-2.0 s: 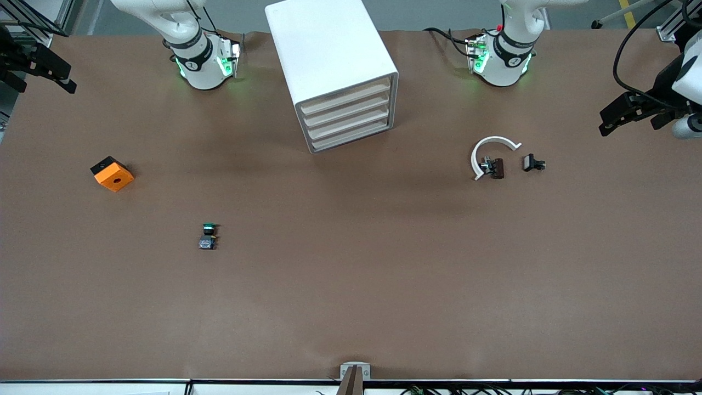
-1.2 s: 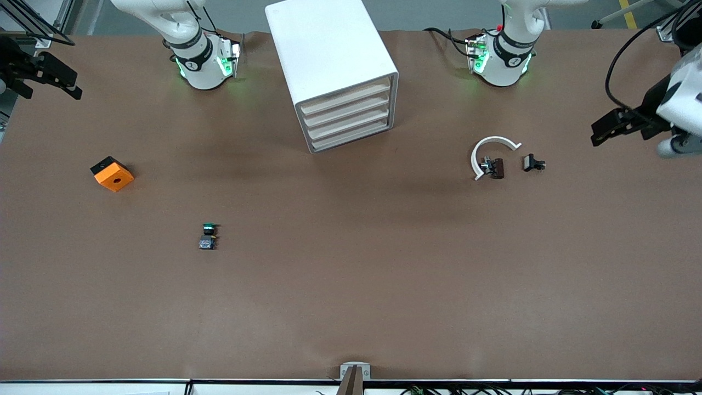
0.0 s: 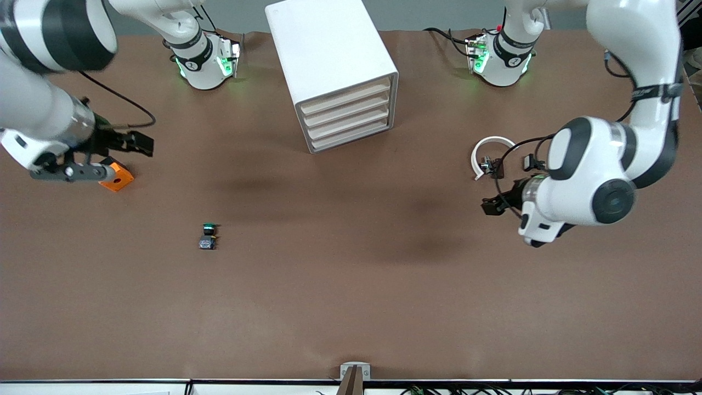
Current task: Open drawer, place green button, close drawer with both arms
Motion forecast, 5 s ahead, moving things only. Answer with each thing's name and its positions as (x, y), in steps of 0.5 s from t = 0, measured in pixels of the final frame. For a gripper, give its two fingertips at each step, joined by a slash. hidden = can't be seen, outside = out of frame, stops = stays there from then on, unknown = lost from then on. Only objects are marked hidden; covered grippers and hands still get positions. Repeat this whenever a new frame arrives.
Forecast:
green push button: (208, 236) (208, 236) (208, 236) (208, 236) (208, 236) (208, 236) (207, 231) (203, 221) (230, 199) (278, 171) (324, 144)
white drawer: (347, 121) (347, 121) (347, 121) (347, 121) (347, 121) (347, 121) (349, 125) (354, 135) stops
robot's left gripper: (485, 202)/(513, 185) (438, 196)/(455, 168) (386, 167)/(394, 140) (365, 144)/(365, 120) (359, 131)/(357, 112) (355, 119)/(355, 113) (360, 126)/(360, 124) (370, 149)/(370, 146) (382, 178)/(379, 158) (419, 212)/(419, 183) (468, 228)/(481, 195)
robot's right gripper: (110, 154)/(150, 154) (146, 194)/(181, 196) (169, 221)/(200, 223) (175, 232)/(205, 234) (184, 240)/(212, 243) (189, 242)/(217, 245) (199, 244)/(211, 245) (196, 239)/(208, 240) (207, 198)/(221, 201) (270, 160)/(282, 167) (313, 142)/(322, 153)

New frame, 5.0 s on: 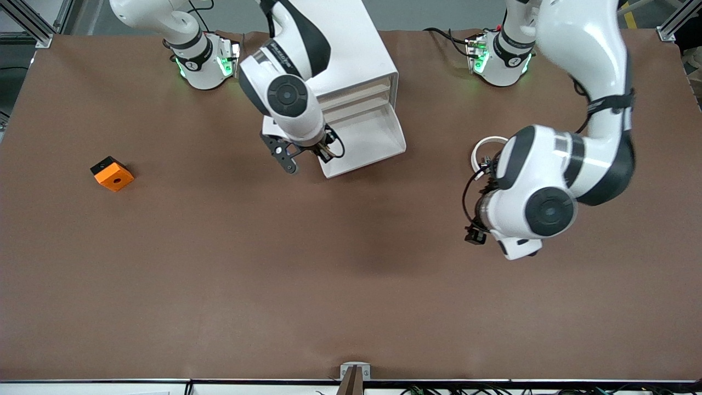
green push button: (326, 144) (346, 146) (358, 146) (358, 144) (356, 143) (356, 143) (356, 142) (352, 135) (347, 125) hidden hidden
white drawer: (356, 139) (356, 139) (356, 139) (356, 139) (356, 139) (356, 139) (356, 139) (353, 134) (349, 127) (347, 122) (347, 121)
robot's left gripper: (470, 228)/(484, 195) (503, 222)/(531, 196) (496, 215)/(529, 197) (491, 202)/(524, 192) (462, 193)/(494, 188) (423, 196)/(453, 189) (384, 187)/(411, 179) (362, 170)/(388, 160) (349, 152)/(374, 140) (343, 138)/(367, 125) (349, 156)/(371, 140)
robot's right gripper: (315, 142)/(323, 153) (334, 139)/(339, 151) (347, 140)/(351, 152) (348, 137)/(355, 155) (332, 111)/(345, 141) (237, 77)/(263, 108) (104, 82)/(139, 98) (63, 107)/(101, 113) (57, 101)/(97, 106) (36, 97)/(79, 100) (28, 95)/(72, 98)

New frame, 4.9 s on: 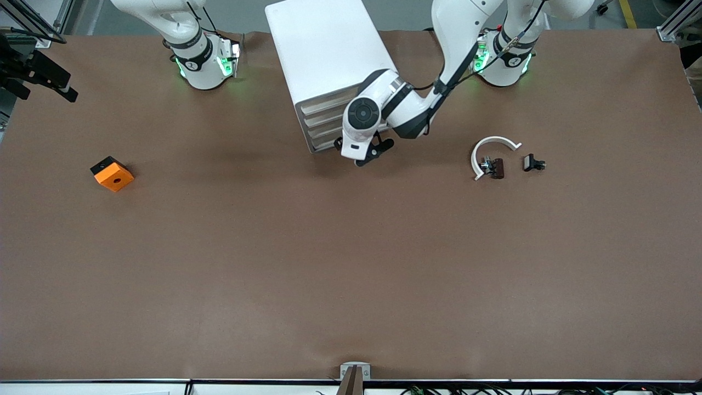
robot's left gripper: (344, 143)/(367, 129) (395, 216)/(414, 194) (466, 251)/(488, 228) (552, 229)/(583, 206) (600, 185)/(645, 167) (598, 162)/(644, 150) (603, 134)/(652, 128) (595, 124)/(641, 119) (583, 122)/(630, 117) (588, 123)/(635, 118) (598, 118)/(646, 112)

